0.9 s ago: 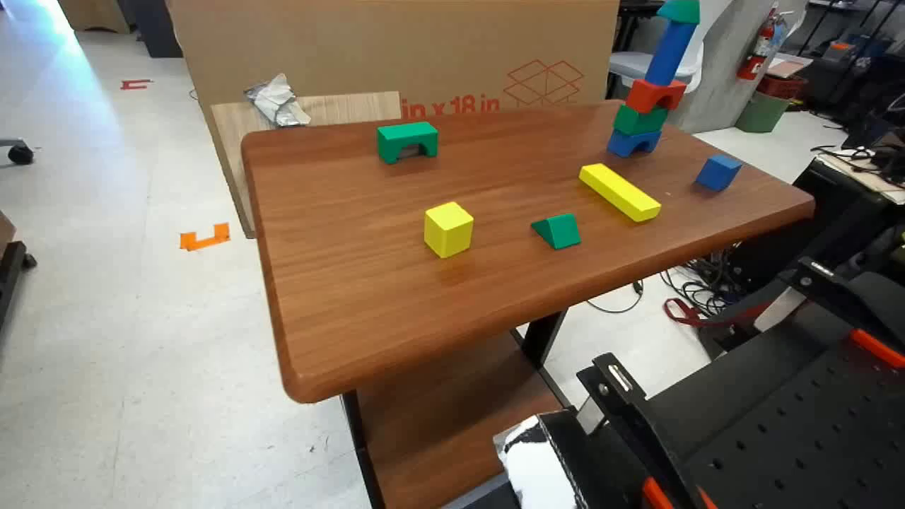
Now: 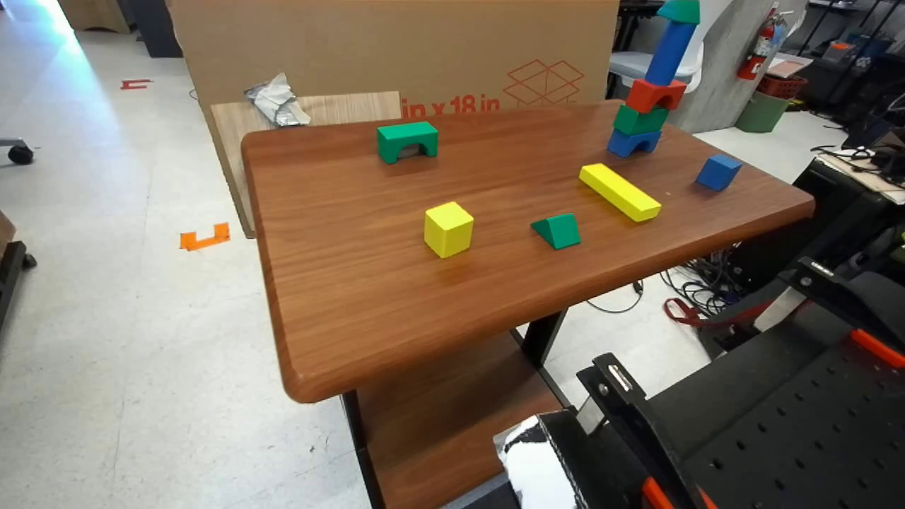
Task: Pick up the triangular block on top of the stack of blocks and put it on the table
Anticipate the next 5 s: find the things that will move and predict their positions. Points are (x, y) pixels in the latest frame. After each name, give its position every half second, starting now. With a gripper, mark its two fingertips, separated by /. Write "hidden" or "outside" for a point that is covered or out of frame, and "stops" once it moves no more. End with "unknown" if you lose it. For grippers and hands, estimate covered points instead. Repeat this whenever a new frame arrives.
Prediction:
green triangular block: (680, 10) (680, 10) (680, 10) (680, 10) (680, 10) (680, 10) (674, 10) (664, 2) (680, 30) (697, 61) (690, 111)
black robot gripper: outside outside outside outside outside (645, 4)/(717, 6) (659, 7)/(694, 10) outside outside (680, 63)/(712, 58) (675, 114)/(709, 108)

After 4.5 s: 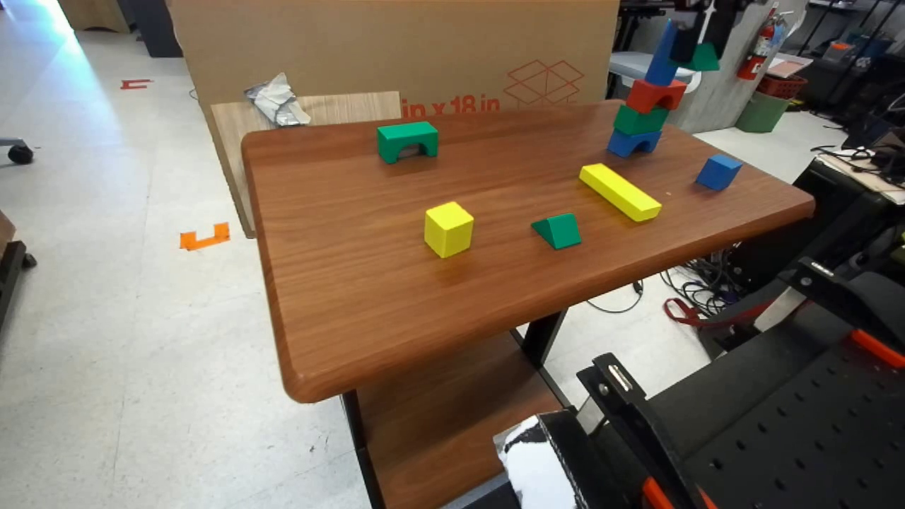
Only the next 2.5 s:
green triangular block: (697, 58) (691, 108) (684, 158) (680, 191) stops
black robot gripper: (680, 59)/(713, 55) (675, 111)/(709, 104) (671, 162)/(705, 154) (665, 181)/(710, 172) (666, 104)/(730, 101) (667, 52)/(744, 54)

